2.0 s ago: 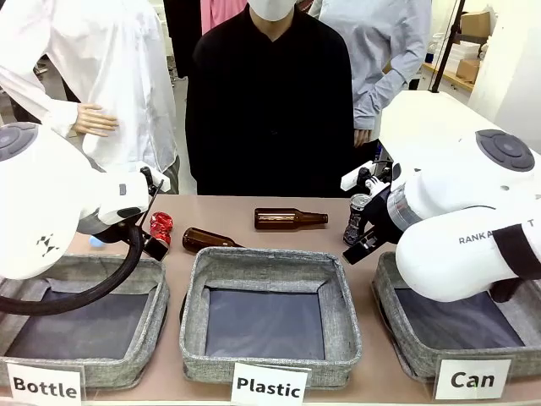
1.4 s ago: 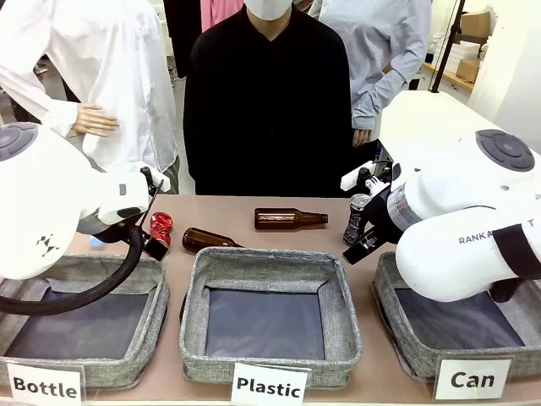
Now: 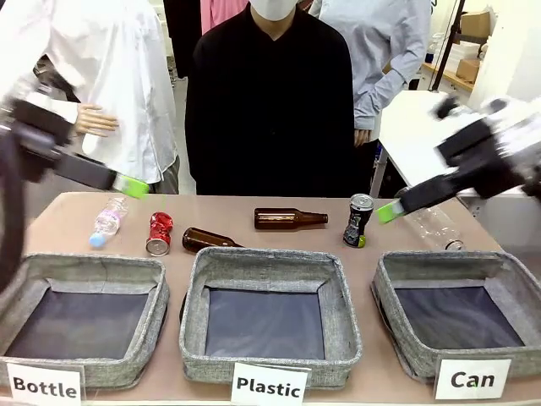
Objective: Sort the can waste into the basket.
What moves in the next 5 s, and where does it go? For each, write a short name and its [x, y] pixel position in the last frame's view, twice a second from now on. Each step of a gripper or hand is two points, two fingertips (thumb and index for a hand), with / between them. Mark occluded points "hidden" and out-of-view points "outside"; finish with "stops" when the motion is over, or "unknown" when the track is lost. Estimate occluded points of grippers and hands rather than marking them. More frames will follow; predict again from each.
brown glass bottle: [289, 219] [289, 219] [289, 219] [289, 219] [289, 219] [288, 219] [261, 216] [184, 237] [88, 306] [96, 309] [104, 312]
hand on the left: outside outside outside outside [263, 182]/[261, 188] [278, 201]/[269, 208] [260, 212]/[248, 226] [185, 226]/[167, 240] [113, 279]/[74, 290] [167, 234]/[141, 243] [220, 189]/[209, 196]
robot's left gripper: [137, 191]/[131, 186] outside outside outside outside [95, 173]/[73, 179] [156, 196]/[130, 200] [42, 143]/[31, 164] outside outside outside
robot's right gripper: [407, 209]/[388, 211] [538, 188]/[529, 163] outside stops

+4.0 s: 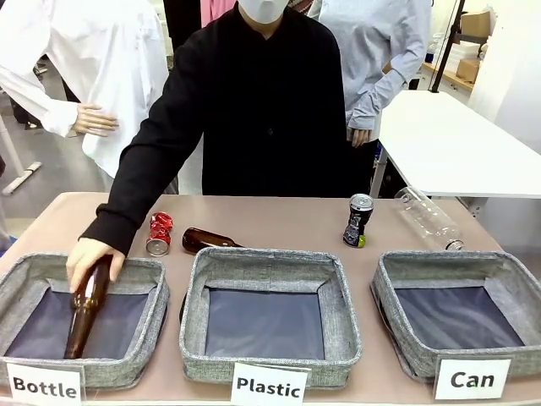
brown glass bottle: [88, 306] [96, 309] [104, 312] [109, 314] stops
brown glass bottle: [216, 244] [216, 244] [216, 244] [216, 244] [216, 244] [215, 239] [210, 227] [184, 221] [89, 285] [63, 310] [70, 310]
hand on the left: [113, 279]/[74, 290] [167, 234]/[141, 243] [220, 189]/[209, 196] [252, 163]/[250, 169] [247, 179]/[242, 188] [235, 196]/[226, 207] [213, 207]/[202, 219] [170, 219]/[159, 230] [105, 267]/[67, 281] [80, 278]/[43, 291] [190, 190]/[181, 199]
robot's left gripper: outside outside outside [61, 141]/[38, 159] [149, 197]/[118, 199] [164, 242]/[131, 240] [173, 223]/[140, 227] [18, 126]/[11, 156] outside outside outside

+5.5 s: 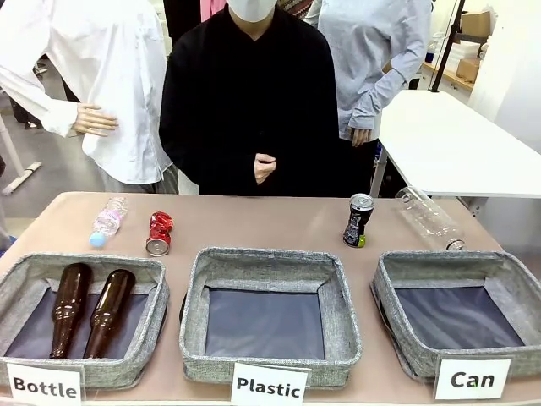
crushed red can: [160, 233] [160, 233] [160, 233] [160, 233] [160, 233] [160, 233] [156, 227] [149, 217] [127, 207] [82, 195] [82, 195]
large clear plastic bottle: [429, 220] [429, 220] [429, 220] [429, 220] [429, 220] [432, 221] [407, 209] [364, 190] [317, 218] [265, 317] [267, 318]
hand on the left: [275, 159]/[274, 166] [266, 161]/[267, 167] [265, 162]/[265, 169] [281, 161]/[281, 167] [292, 161]/[292, 167] [290, 162]/[290, 168] [287, 163]/[288, 169] [285, 164]/[286, 170] [278, 166]/[280, 172] [265, 170]/[267, 176] [270, 166]/[271, 177]
hand on the right: outside outside outside outside [323, 178]/[325, 183] [378, 202]/[411, 201] [384, 199]/[422, 206] [356, 176]/[384, 201] [321, 197]/[341, 232] [276, 285]/[290, 317] [266, 172]/[276, 185]
robot's left gripper: outside [110, 181]/[80, 192] [158, 211]/[124, 214] [165, 208]/[130, 211] [176, 233]/[140, 236] [177, 241]/[149, 244] [163, 245]/[155, 245] [162, 243]/[157, 244] [144, 218]/[144, 218] [103, 213]/[103, 213] [103, 213]/[103, 213]

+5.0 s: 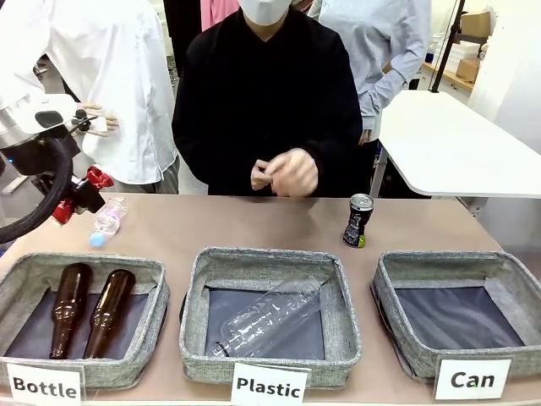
crushed red can: [82, 195] [82, 195] [149, 185] [300, 191] [467, 227] [498, 275] [499, 274] [494, 292] [490, 309] [486, 323] [486, 323]
small plastic bottle with blue cap: [109, 222] [109, 222] [109, 222] [109, 222] [109, 222] [109, 222] [109, 222] [109, 222] [109, 222] [120, 226] [174, 247]
hand on the left: [270, 166]/[271, 177] [276, 166]/[279, 172] [269, 165]/[272, 172] [258, 169]/[260, 176] [255, 176]/[257, 182] outside outside outside outside [133, 226]/[107, 223] [183, 240]/[162, 248]
hand on the right: [266, 172]/[276, 185] [293, 178]/[296, 181] outside outside outside outside outside outside outside outside outside
robot's left gripper: [103, 213]/[103, 213] [90, 219]/[90, 219] [158, 202]/[158, 202] [314, 210]/[314, 210] [486, 273]/[486, 273] [505, 301]/[493, 289] [510, 304]/[486, 281] [508, 291]/[472, 259] [463, 264]/[429, 233] [341, 230]/[318, 211] [139, 195]/[121, 211]
robot's right gripper: outside outside outside outside outside outside outside outside outside outside [531, 207]/outside

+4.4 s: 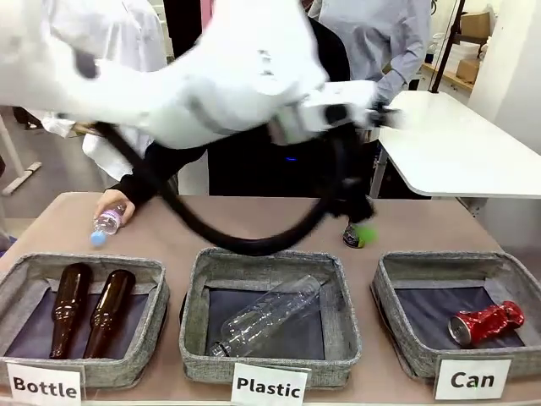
small plastic bottle with blue cap: [109, 222] [163, 242] [218, 263] [260, 281] [254, 289] [249, 296] [245, 300] stops
hand on the left: [123, 223]/[96, 218] [173, 237]/[151, 243] [223, 251]/[207, 268] [263, 254]/[252, 280] [262, 218]/[258, 238] [260, 182]/[264, 196] [259, 161]/[267, 172] [256, 161]/[264, 172] [254, 161]/[262, 172] outside outside
robot's left gripper: [374, 239]/[348, 217] [176, 196]/[155, 204] [38, 186]/[40, 227] [49, 186]/[48, 226] stops
robot's right gripper: outside outside [494, 213]/[505, 174] [494, 214]/[504, 174] [495, 214]/[505, 174] [515, 205]/[518, 177] [448, 208]/[442, 227] [444, 211]/[436, 235] [427, 201]/[428, 227] [391, 210]/[398, 232] [366, 227]/[372, 247]

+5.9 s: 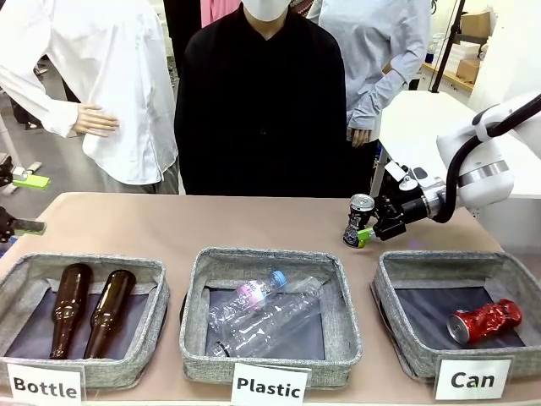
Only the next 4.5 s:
crushed red can: [484, 321] [484, 321] [484, 321] [484, 321] [484, 321] [484, 321] [484, 321] [481, 317] [478, 313] [478, 312]
crushed black can: [358, 221] [358, 222] [366, 213] [393, 190] [444, 217] [481, 263] [475, 268] [474, 311] [467, 335] [462, 334]
robot's right gripper: [349, 220]/[357, 237] [345, 223]/[346, 224] [347, 220]/[348, 221] [366, 191]/[366, 191] [436, 233]/[436, 233] [474, 294]/[474, 294] [462, 287]/[493, 305] [463, 282]/[496, 300] [456, 265]/[487, 286] [433, 229]/[437, 227]

